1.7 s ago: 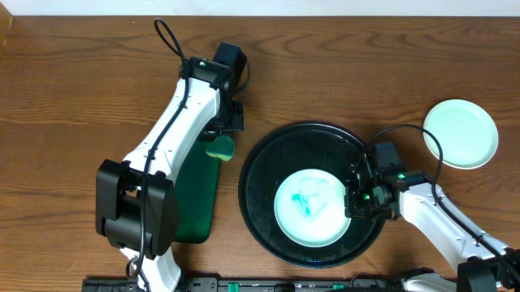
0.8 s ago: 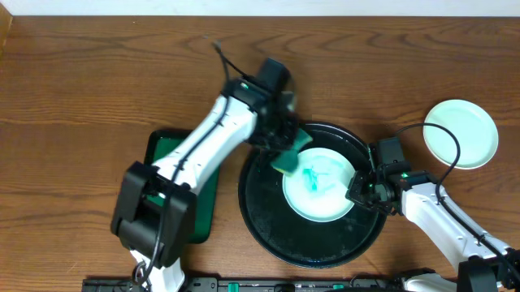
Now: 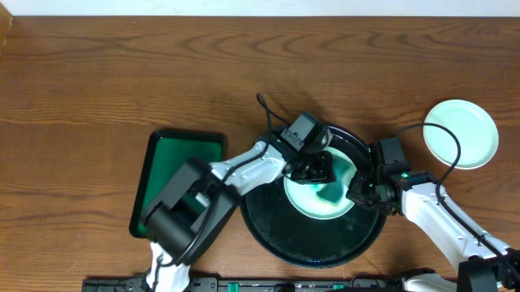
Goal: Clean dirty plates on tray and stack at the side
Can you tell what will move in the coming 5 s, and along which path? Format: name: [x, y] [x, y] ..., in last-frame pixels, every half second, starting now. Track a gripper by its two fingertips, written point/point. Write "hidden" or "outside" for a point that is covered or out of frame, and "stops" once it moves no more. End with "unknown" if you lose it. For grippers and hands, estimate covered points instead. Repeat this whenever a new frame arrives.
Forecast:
green and yellow sponge: [335, 179] [322, 175] [306, 174] [318, 181] [340, 188] [325, 166] [297, 166] [293, 181] [302, 176] [310, 171] [309, 170]
robot's left gripper: [333, 178]/[335, 178] [330, 179]/[331, 179] [293, 169]/[294, 169] [297, 169]/[299, 169] [346, 191]/[348, 191] [319, 161]/[321, 161] [285, 161]/[287, 161] [289, 179]/[290, 179] [331, 200]/[332, 200] [327, 181]/[329, 181] [303, 162]/[304, 162]

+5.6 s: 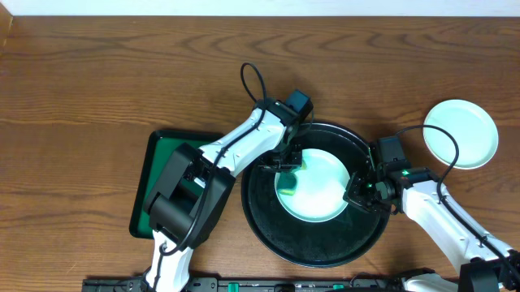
green and yellow sponge: [290, 175] [294, 185] [297, 192] [267, 175] [236, 165] [223, 162] [217, 161] [213, 160] [206, 159] stops
pale green plate: [312, 185] [316, 189] [318, 192] [318, 192] [318, 195] [315, 176] [318, 172] [321, 168] [325, 164] [344, 147] [361, 143]
robot's left gripper: [281, 170]/[283, 170] [295, 184]/[296, 184] [301, 187]/[302, 188] [271, 163]/[272, 163] [234, 154]/[235, 154] [220, 151]/[223, 151] [219, 150]/[221, 150] [218, 147]/[220, 147] [202, 149]/[203, 149] stops
robot's right gripper: [350, 200]/[350, 200] [353, 201]/[353, 201] [355, 203]/[355, 203] [352, 199]/[358, 202] [348, 184]/[359, 189] [347, 178]/[348, 179] [348, 186]/[348, 186] [374, 165]/[374, 165] [355, 154]/[355, 154] [378, 132]/[378, 132] [378, 127]/[378, 127]

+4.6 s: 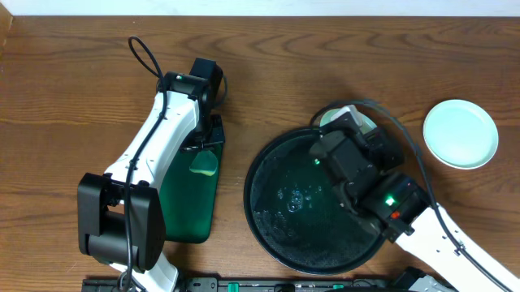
pale green plate: [350, 141] [365, 144] [363, 142] [364, 141] [349, 145] [337, 149] [399, 142] [450, 155] [466, 147] [463, 135] [462, 134]
robot's right gripper: [378, 130]/[378, 130] [374, 127]/[374, 127] [365, 127]/[365, 127] [366, 126]/[366, 126] [362, 123]/[362, 123] [363, 144]/[363, 144] [440, 155]/[440, 155] [473, 187]/[473, 187] [482, 181]/[482, 181] [474, 156]/[476, 165] [476, 140]/[482, 158]

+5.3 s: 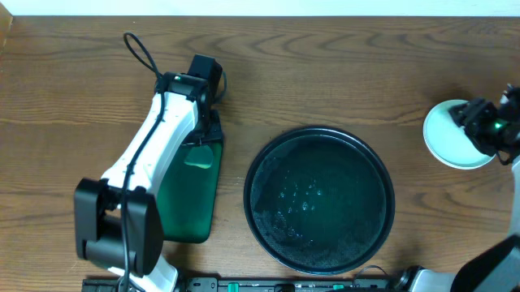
green and yellow sponge: [200, 152] [175, 168] [178, 172] [181, 176] stops
robot's left gripper: [197, 140]/[198, 140] [171, 160]/[173, 160] [171, 176]/[192, 169] [163, 152]/[187, 144] [109, 179]/[148, 177] [96, 236]/[144, 234] [104, 250]/[150, 248] stops
robot's right gripper: [450, 109]/[465, 125] [415, 120]/[436, 131] [392, 127]/[418, 133] [379, 151]/[413, 139] [419, 191]/[467, 175] [441, 212]/[516, 205] [432, 228]/[500, 219] [410, 236]/[472, 218] [389, 248]/[444, 219] [392, 234]/[448, 206] [375, 176]/[433, 151]

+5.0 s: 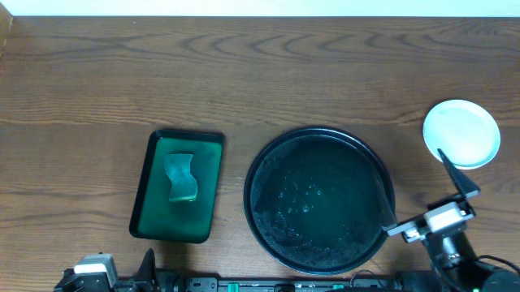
robot's left gripper: [104, 251]/[151, 248] [104, 251]/[151, 248] [104, 251]/[151, 248] [104, 251]/[151, 248] [104, 251]/[151, 248] [104, 251]/[151, 248] [104, 251]/[151, 248] [72, 219]/[126, 216] [104, 165]/[151, 164] [137, 162]/[177, 163] [155, 164]/[189, 163]
robot's right gripper: [375, 176]/[433, 151] [361, 175]/[413, 154] [356, 176]/[402, 154] [369, 170]/[412, 163] [373, 168]/[418, 163] stops

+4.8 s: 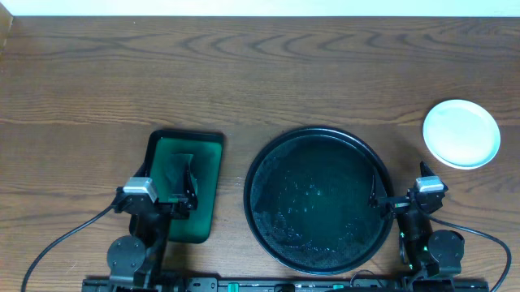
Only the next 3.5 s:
robot's left gripper: [148, 163]/[185, 163] [159, 166]/[192, 165] stops

